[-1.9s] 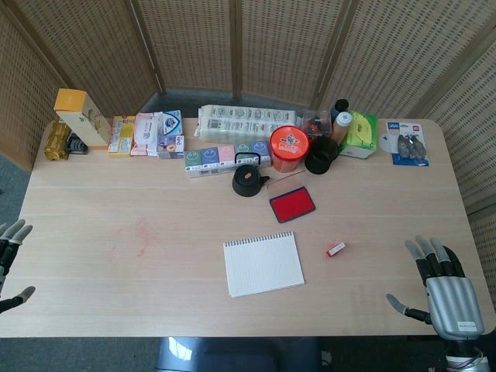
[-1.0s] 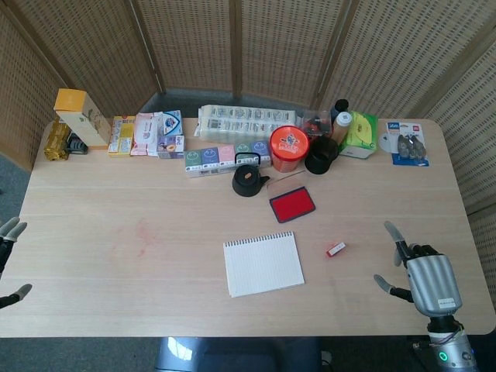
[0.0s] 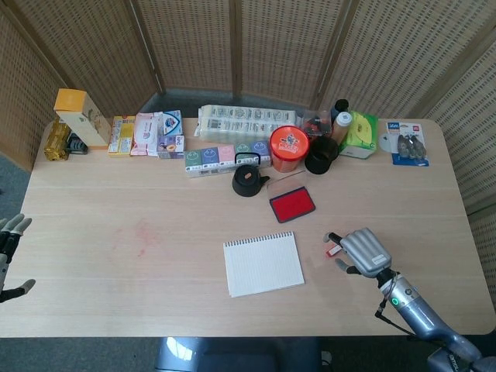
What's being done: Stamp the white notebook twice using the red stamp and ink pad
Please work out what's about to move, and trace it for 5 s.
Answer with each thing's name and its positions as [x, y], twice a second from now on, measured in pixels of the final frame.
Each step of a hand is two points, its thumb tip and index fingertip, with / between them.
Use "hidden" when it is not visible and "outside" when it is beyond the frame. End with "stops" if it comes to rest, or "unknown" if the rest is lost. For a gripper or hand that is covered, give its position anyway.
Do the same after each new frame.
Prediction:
red and white stamp: [336, 249] [336, 249] [336, 249] [335, 248] [334, 247] [334, 247] [334, 247] [334, 246] [325, 241] [309, 223] [296, 207]
right robot hand: [336, 260]/[325, 240] [339, 260]/[326, 242] [339, 256]/[327, 239] [336, 253]/[325, 236] [330, 250]/[322, 233] [333, 252]/[325, 235] [335, 250]/[331, 241] [335, 248]/[332, 241] [327, 244]/[324, 237] [309, 226]/[305, 219] [295, 210]/[292, 203]

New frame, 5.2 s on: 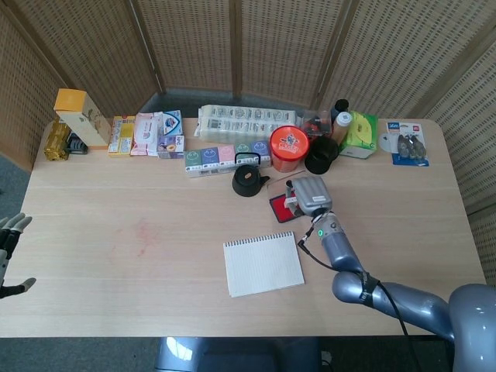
red and white stamp: [293, 201] [286, 198] [288, 200] [287, 203] [283, 210] [292, 228] [297, 239] [291, 240] [280, 243] stops
right robot hand: [291, 205]/[288, 198] [283, 202]/[282, 194] [285, 203]/[284, 196] [285, 205]/[284, 198] [282, 213]/[279, 206] [291, 232]/[288, 224] [297, 242]/[294, 235] [291, 243]/[288, 236] [279, 246]/[276, 238] [275, 248]/[272, 240] [277, 249]/[274, 242]

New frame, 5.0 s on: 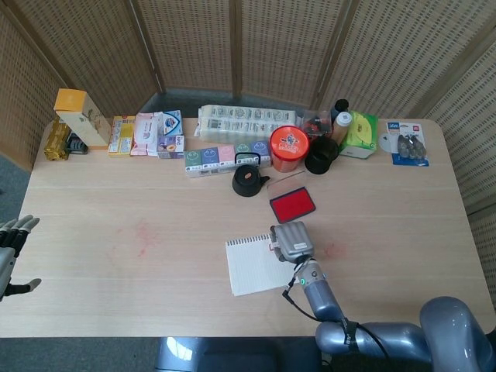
red and white stamp: [277, 246] [277, 244] [277, 245] [276, 253] [274, 255] [281, 256] [285, 258] [285, 259] [284, 258] [283, 259] [294, 245]
right robot hand: [277, 249]/[274, 242] [277, 247]/[274, 240] [277, 248]/[275, 241] [276, 256]/[272, 249] [274, 258]/[270, 251] [281, 259]/[277, 251] [285, 260]/[282, 253] [286, 261]/[283, 255] [285, 260]/[283, 253] [284, 261]/[281, 254] [294, 248]/[291, 241]

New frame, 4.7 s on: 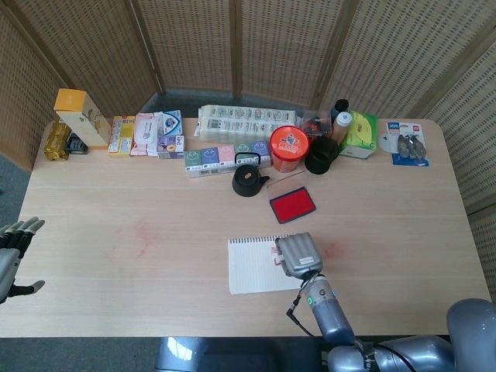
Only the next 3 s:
red and white stamp: [283, 259] [302, 235] [342, 218] [350, 223] stops
right robot hand: [283, 262]/[280, 254] [301, 239]/[299, 232] [342, 221]/[341, 213] [352, 226]/[352, 218] [349, 231]/[346, 215] [348, 237]/[343, 211] [356, 249]/[353, 210]

